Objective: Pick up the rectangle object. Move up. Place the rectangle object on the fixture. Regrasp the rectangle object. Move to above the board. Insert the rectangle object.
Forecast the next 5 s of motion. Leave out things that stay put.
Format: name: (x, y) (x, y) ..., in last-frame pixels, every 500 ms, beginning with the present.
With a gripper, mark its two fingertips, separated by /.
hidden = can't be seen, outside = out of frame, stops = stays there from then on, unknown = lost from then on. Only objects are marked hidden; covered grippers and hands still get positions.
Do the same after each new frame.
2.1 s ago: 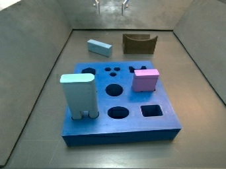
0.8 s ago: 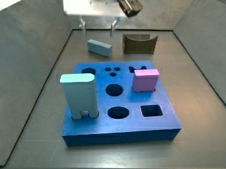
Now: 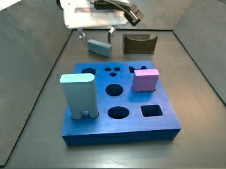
light blue rectangular block: (100, 48) (100, 48) (100, 48) (100, 48) (100, 48) (99, 48) (99, 49) (99, 49) (99, 46) (99, 38) (98, 26)
gripper: (109, 43)/(88, 46) (108, 45)/(89, 50) (109, 41)/(92, 48) (109, 41)/(94, 47) (109, 45)/(94, 52) (107, 46)/(92, 53) (102, 52)/(95, 55) (102, 51)/(95, 55) (103, 50)/(96, 54) (102, 41)/(95, 44) (103, 31)/(95, 34)

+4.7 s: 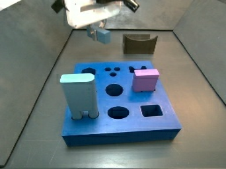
light blue rectangular block: (99, 34) (98, 20) (97, 7) (104, 1) (116, 1) (128, 1) (138, 1) (140, 1) (140, 0) (140, 8) (140, 22)
gripper: (103, 37)/(95, 41) (102, 26)/(95, 28) (101, 10)/(93, 13) (107, 3)/(97, 6) (122, 4)/(108, 6) (136, 5)/(122, 7) (143, 6)/(130, 7) (146, 5)/(134, 6) (147, 3)/(136, 3) (145, 12)/(135, 12) (144, 30)/(135, 30)

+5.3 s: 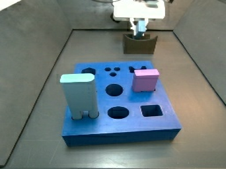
light blue rectangular block: (140, 30) (140, 33) (139, 36) stops
gripper: (144, 37)/(135, 37) (150, 39)/(130, 38) (153, 25)/(132, 25) (157, 11)/(134, 9) (162, 1)/outside (163, 2)/outside (162, 2)/outside (160, 2)/outside (160, 2)/outside (160, 1)/outside outside

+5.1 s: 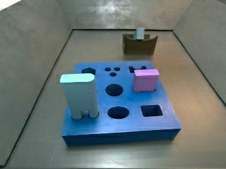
light blue rectangular block: (139, 36) (139, 36) (139, 36) (139, 36) (139, 36) (139, 36) (139, 36) hidden (139, 21) (140, 8) (141, 0)
gripper: outside outside outside outside (151, 18)/(129, 17) (149, 32)/(128, 32) (149, 38)/(129, 38) (142, 40)/(133, 40) (144, 25)/(135, 25) (149, 7)/(139, 8) outside

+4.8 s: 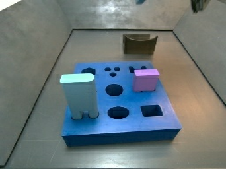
light blue rectangular block: (141, 0) hidden hidden (119, 11) (117, 15) (116, 18) (116, 19) (115, 20) (117, 26) (118, 33) (117, 40)
gripper: outside outside outside (128, 14)/(111, 13) (126, 18)/(109, 16) (127, 19)/(109, 18) (126, 20)/(108, 18) (126, 20)/(108, 19) (125, 29)/(105, 27) (131, 35)/(110, 34) (127, 44)/(108, 39)

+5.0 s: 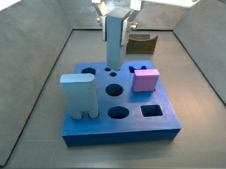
light blue rectangular block: (117, 40) (126, 54) (134, 65) (140, 69) (143, 72) (147, 76) (153, 80) (156, 80) (166, 82) (171, 82) (172, 83)
gripper: (127, 44)/(108, 39) (136, 59)/(115, 54) (143, 72)/(122, 64) (148, 76)/(128, 67) (141, 90)/(127, 79) (146, 89)/(135, 77) (153, 90)/(144, 78) (155, 92)/(148, 80) (165, 91)/(158, 80) (171, 91)/(164, 80) (171, 92)/(164, 80)

